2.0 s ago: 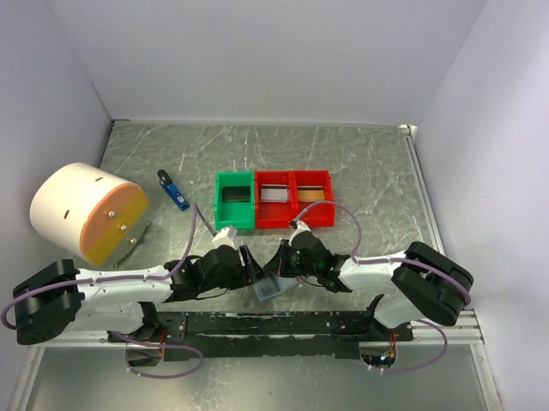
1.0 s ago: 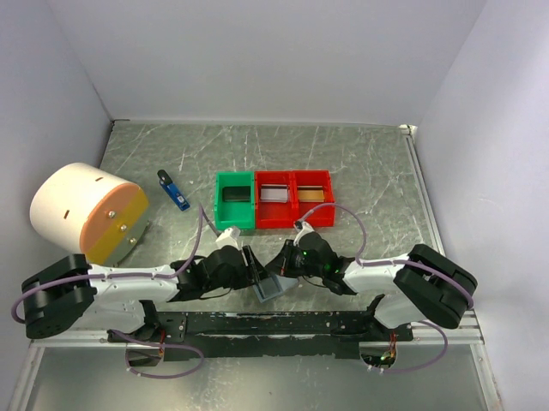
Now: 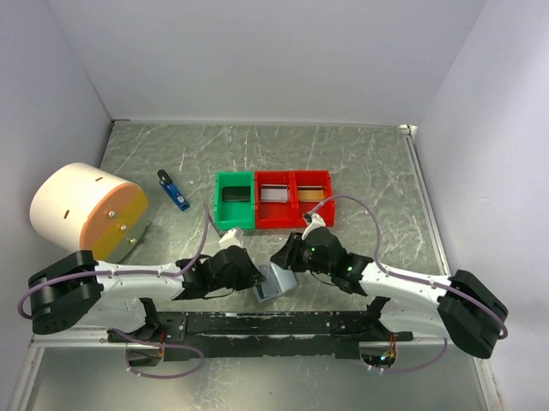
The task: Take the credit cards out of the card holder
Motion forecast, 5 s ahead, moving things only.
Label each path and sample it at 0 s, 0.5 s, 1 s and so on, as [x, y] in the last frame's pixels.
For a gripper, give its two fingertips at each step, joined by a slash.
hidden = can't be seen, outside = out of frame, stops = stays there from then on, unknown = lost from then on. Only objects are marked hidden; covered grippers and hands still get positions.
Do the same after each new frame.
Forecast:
light blue card holder: [274, 283] [260, 283] [247, 287] [246, 289] [244, 289] [244, 289] [246, 289] [248, 290] stops
robot's left gripper: [265, 278]/[265, 278] [250, 279]/[250, 279] [240, 282]/[245, 283] [251, 283]/[261, 284] [254, 279]/[267, 280] [225, 277]/[239, 274] [227, 279]/[240, 277] [246, 286]/[258, 285] [250, 286]/[259, 286] stops
robot's right gripper: [272, 258]/[279, 258] [282, 259]/[292, 260] [281, 261]/[290, 262] [280, 261]/[290, 261] [278, 259]/[287, 259] [255, 268]/[259, 266] [258, 282]/[261, 280] [265, 282]/[268, 281] [265, 282]/[268, 281] [264, 281]/[268, 279] [264, 272]/[269, 271]

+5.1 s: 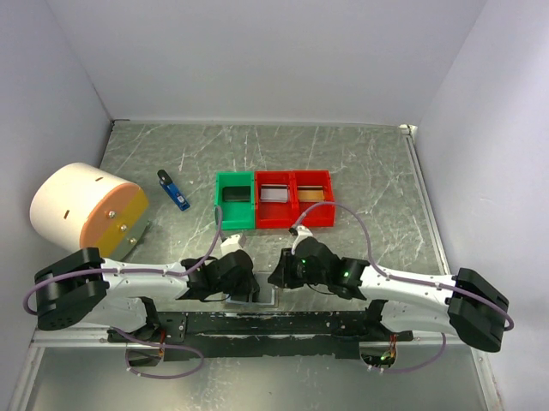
robot's right gripper: [269, 279]/[273, 278] [272, 285]/[276, 286] [274, 285]/[277, 285] [269, 280]/[274, 279] [271, 292]/[276, 292] [274, 288]/[277, 288] [273, 288]/[276, 288] [271, 288]/[274, 288] [271, 287]/[274, 288] [270, 287]/[272, 287] [263, 284]/[266, 284]

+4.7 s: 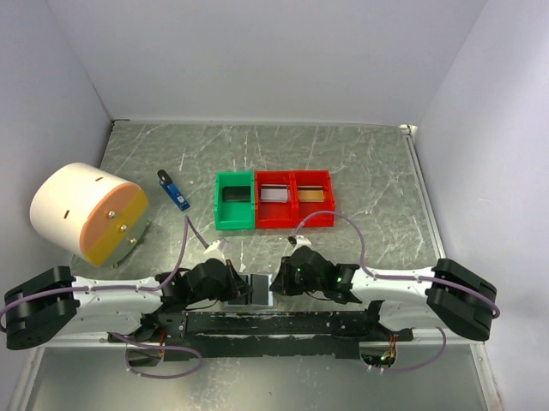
black credit card: [260, 289] [260, 289] [258, 289] [258, 289] [258, 289] [257, 289] [254, 288] [251, 288] [250, 288] [250, 288] [252, 274]
robot's left gripper: [252, 288]/[252, 288] [252, 288]/[252, 288] [251, 287]/[251, 287] [250, 287]/[250, 287] [250, 287]/[251, 287] [252, 289]/[254, 288] [251, 288]/[251, 288] [249, 288]/[249, 288] [250, 287]/[251, 287] [252, 287]/[254, 287] [252, 277]/[252, 277]
robot's right gripper: [270, 287]/[273, 287] [265, 290]/[269, 289] [266, 290]/[269, 289] [261, 285]/[266, 284] [260, 287]/[266, 287] [260, 287]/[265, 287] [261, 287]/[266, 287] [260, 284]/[265, 283] stops

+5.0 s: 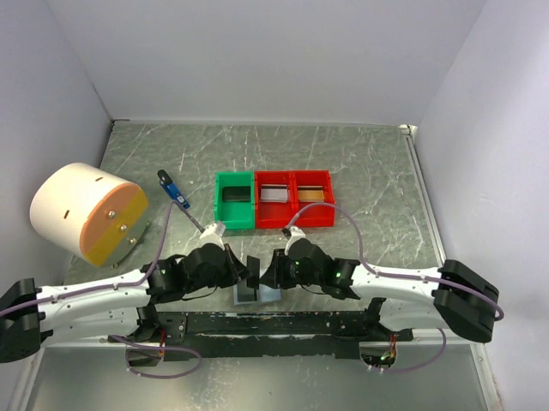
black credit card: [252, 271] [244, 269] [241, 251] [246, 253] [247, 252] [248, 251] [249, 250] [249, 250] [249, 249] [252, 241] [257, 228]
robot's left gripper: [252, 272]/[252, 272] [243, 269]/[243, 269] [239, 252]/[239, 252] [243, 254]/[243, 254] [244, 250]/[244, 250] [245, 251]/[246, 250] [248, 257]/[248, 257] [249, 256]/[249, 256] [248, 256]/[248, 256] [229, 243]/[245, 241] [190, 238]/[217, 235]
robot's right gripper: [260, 280]/[266, 279] [264, 274]/[277, 273] [270, 247]/[288, 249] [256, 246]/[266, 247] [251, 244]/[253, 245] [251, 245]/[251, 245] [251, 246]/[252, 246] [251, 246]/[251, 246] [250, 247]/[250, 247] [251, 241]/[251, 241] [260, 225]/[261, 224]

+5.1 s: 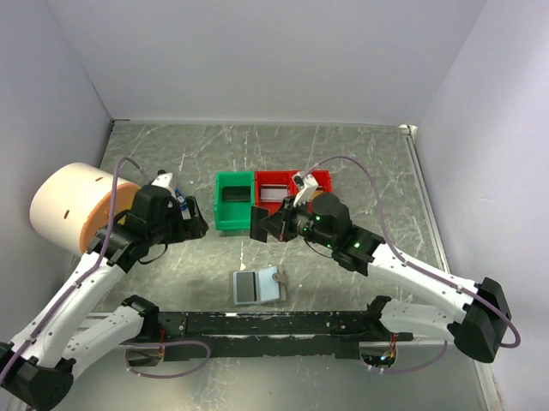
robot's left gripper: [180, 231]/[207, 226] [157, 219]/[184, 213] [153, 216]/[181, 210] [148, 214]/[177, 207] [147, 214]/[176, 207] [141, 213]/[170, 205] stops
robot's right gripper: [259, 222]/[260, 222] [259, 216]/[260, 216] [239, 193]/[240, 192] [233, 188]/[233, 188] [237, 188]/[237, 187] [235, 186]/[236, 185] [235, 186]/[235, 186] [235, 192]/[236, 189] [238, 193]/[239, 189] stops

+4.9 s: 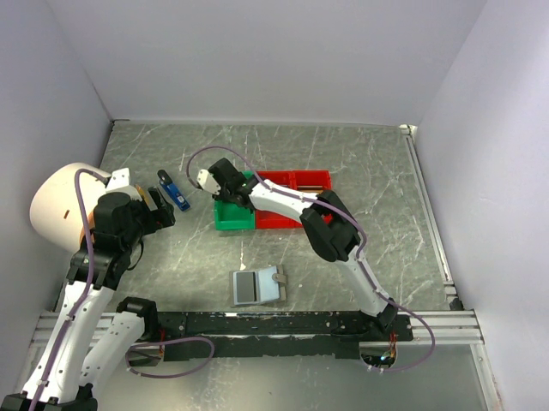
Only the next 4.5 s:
robot's left gripper: [142, 214]/[171, 206] [142, 214]/[171, 206] [142, 214]/[171, 206] [144, 214]/[172, 206] [144, 214]/[173, 206] [150, 214]/[178, 208] [160, 214]/[187, 210] [170, 214]/[195, 212] [209, 246]/[228, 245] [224, 269]/[236, 268]
robot's right gripper: [238, 195]/[241, 187] [238, 196]/[241, 186] [239, 198]/[242, 186] [238, 199]/[242, 186] [236, 199]/[241, 186] [249, 187]/[265, 179] [246, 241]/[259, 240] [240, 280]/[250, 280] [252, 282]/[260, 282] [256, 284]/[262, 284]

